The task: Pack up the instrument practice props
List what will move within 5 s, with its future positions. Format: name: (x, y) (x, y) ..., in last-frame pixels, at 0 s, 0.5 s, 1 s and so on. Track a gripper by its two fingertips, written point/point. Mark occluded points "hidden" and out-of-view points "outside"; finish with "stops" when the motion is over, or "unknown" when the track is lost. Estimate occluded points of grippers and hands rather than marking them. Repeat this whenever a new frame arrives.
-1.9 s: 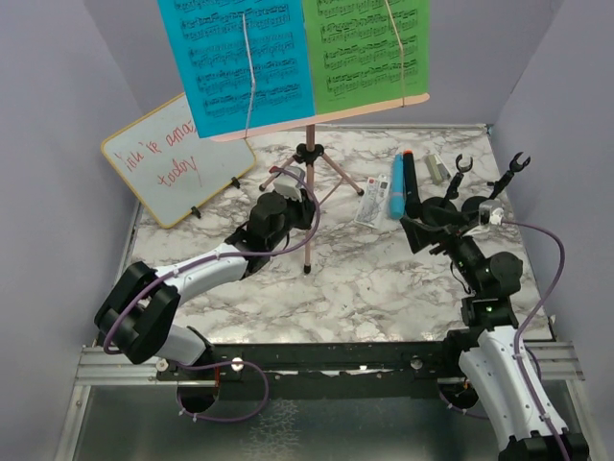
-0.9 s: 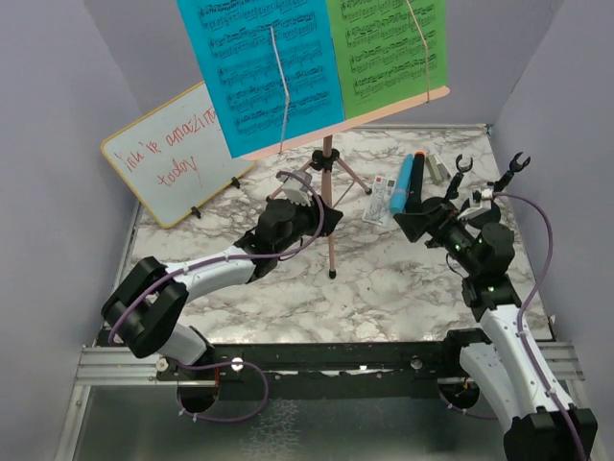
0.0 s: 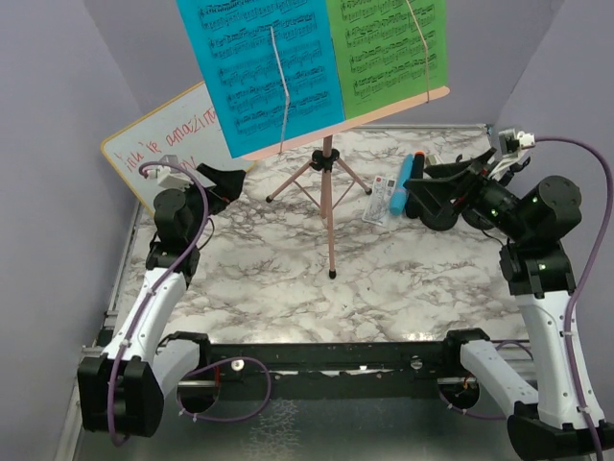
blue sheet music: (265, 69) (265, 69) (265, 69) (265, 69) (265, 69) (262, 69) (241, 70) (238, 70) (237, 70) stops
robot's left gripper: (222, 184)/(242, 171) (190, 158)/(208, 140) (164, 111)/(193, 99) (196, 116)/(223, 115) (219, 110)/(243, 109) (222, 104)/(246, 102) (199, 106)/(220, 103) (192, 115)/(204, 113) (190, 109)/(221, 109) (213, 103)/(232, 106) (221, 106)/(231, 111)
robot's right gripper: (405, 180)/(424, 168) (365, 164)/(377, 143) (320, 129)/(332, 110) (288, 123)/(299, 106) (276, 101)/(285, 83) (274, 88)/(278, 82) (277, 86)/(280, 82) stops

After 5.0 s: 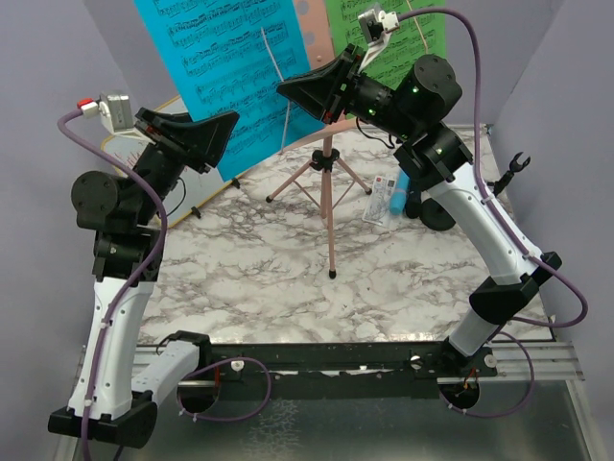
blue sheet music: (237, 75) (215, 75) (152, 85) (111, 128) (137, 194) (197, 206) (228, 214) (210, 237) (201, 263) (189, 266) (183, 268)
robot's left gripper: (223, 105)/(233, 109) (213, 109)/(213, 109) (165, 133)/(165, 133) (135, 169)/(135, 169) (156, 191)/(156, 191) (202, 191)/(202, 191) (240, 183)/(240, 183) (217, 247)/(217, 247) (205, 270)/(205, 270) (199, 275)/(199, 275) (194, 272)/(194, 272)
robot's right gripper: (280, 85)/(282, 82) (280, 85)/(282, 82) (280, 83)/(283, 80) (279, 84)/(284, 78) (290, 103)/(305, 85) (344, 153)/(367, 118) (370, 188)/(396, 155) (368, 191)/(393, 159) (376, 194)/(402, 160) stops

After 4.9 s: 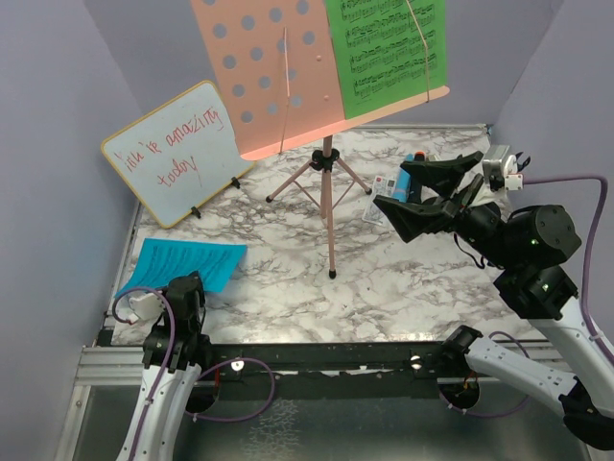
robot's left gripper: (194, 273)/(194, 273) (196, 280)/(194, 269) (192, 290)/(191, 266) (197, 292)/(198, 266) (193, 292)/(198, 259) (183, 286)/(194, 253) (180, 250)/(204, 226) (202, 210)/(236, 209) (218, 207)/(252, 218) (222, 207)/(255, 221) (225, 208)/(257, 224)
robot's right gripper: (377, 195)/(402, 161) (377, 195)/(402, 161) (379, 195)/(405, 161) (381, 196)/(407, 162) (381, 193)/(408, 161) (373, 188)/(401, 160) (358, 196)/(388, 170) (330, 191)/(359, 169) (325, 164)/(347, 145) (309, 153)/(324, 135) (311, 145)/(316, 139)

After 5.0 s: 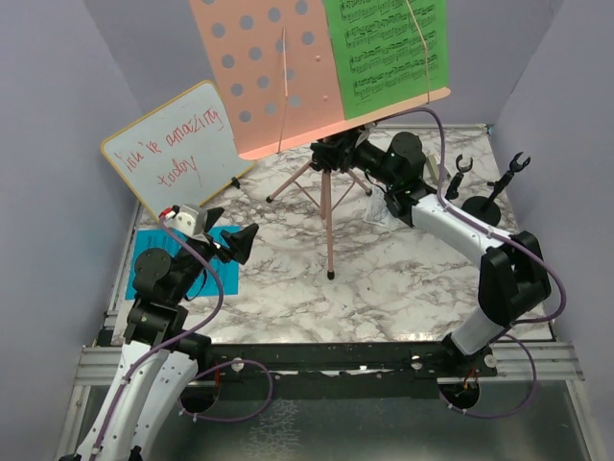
pink music stand: (324, 106) (338, 104) (341, 106) (339, 106) (335, 108) stops
green sheet music: (389, 52) (401, 58) (400, 66) (396, 67) (391, 69) stops
small clear plastic packet: (381, 202) hidden hidden (395, 206) stops
robot's left gripper: (225, 208)/(257, 224) (227, 209)/(259, 226) (227, 209)/(259, 226) (226, 209)/(259, 226) (228, 209)/(260, 224) (224, 182)/(257, 193) (237, 157)/(265, 167) (251, 118)/(274, 126) (306, 104)/(325, 115) (363, 111)/(386, 122) (389, 86)/(412, 94)
robot's right gripper: (311, 145)/(316, 139) (321, 139)/(328, 136) (320, 144)/(329, 142) (320, 139)/(329, 138) (310, 147)/(322, 146) (297, 169)/(331, 160) (311, 210)/(343, 196) (386, 176)/(420, 177) (423, 139)/(460, 143) (460, 119)/(504, 117) (439, 105)/(482, 88)

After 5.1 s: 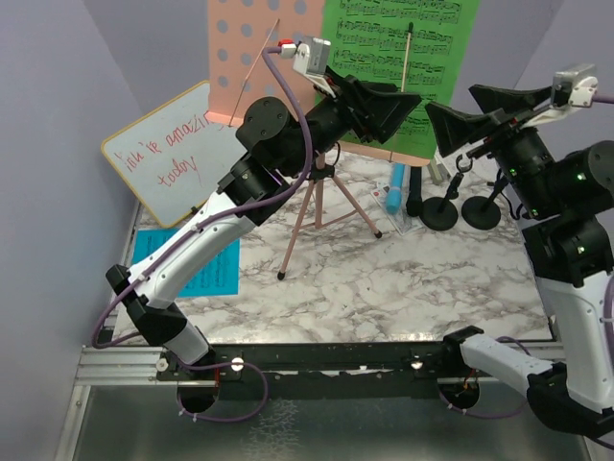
green sheet music: (390, 72) (391, 72) (391, 72) (405, 71) (431, 74) (465, 77) (519, 86) (545, 110) (499, 174) (427, 214) (391, 231)
robot's left gripper: (393, 83)/(415, 92) (404, 77)/(415, 81) (411, 78)/(411, 78) (406, 80)/(406, 80) (400, 78)/(400, 78) (394, 76)/(394, 76) (390, 74)/(392, 74) (368, 74)/(392, 81) (324, 112)/(359, 136) (305, 198)/(333, 215) (316, 228)/(335, 224)
robot's right gripper: (431, 102)/(473, 85) (413, 97)/(454, 81) (403, 93)/(442, 78) (429, 85)/(469, 75) (455, 90)/(476, 85) (489, 101)/(497, 100) (538, 121)/(542, 121) (541, 154)/(544, 155) (500, 171)/(502, 171) (433, 197)/(434, 197) (402, 211)/(403, 211)

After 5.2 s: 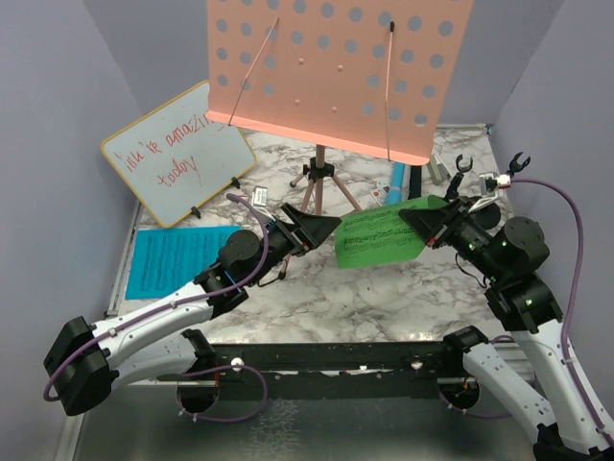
green sheet music: (386, 231) (387, 231) (380, 234) (378, 235) (331, 234) (262, 234) (259, 240) (195, 205) (177, 194) (165, 196) (173, 236)
robot's left gripper: (325, 226)/(339, 219) (341, 225)/(345, 219) (343, 225)/(342, 224) (341, 224)/(341, 224) (323, 223)/(323, 223) (269, 213)/(269, 213) (266, 205)/(266, 205) (215, 177)/(215, 177) (159, 157)/(159, 157) (168, 196)/(168, 196) (195, 244)/(195, 244)
robot's right gripper: (402, 209)/(403, 209) (407, 210)/(408, 210) (410, 208)/(410, 208) (408, 209)/(409, 209) (407, 210)/(427, 204) (416, 204)/(444, 200) (417, 205)/(449, 201) (416, 209)/(449, 203) (416, 218)/(450, 209) (415, 223)/(448, 212) (411, 226)/(444, 213)

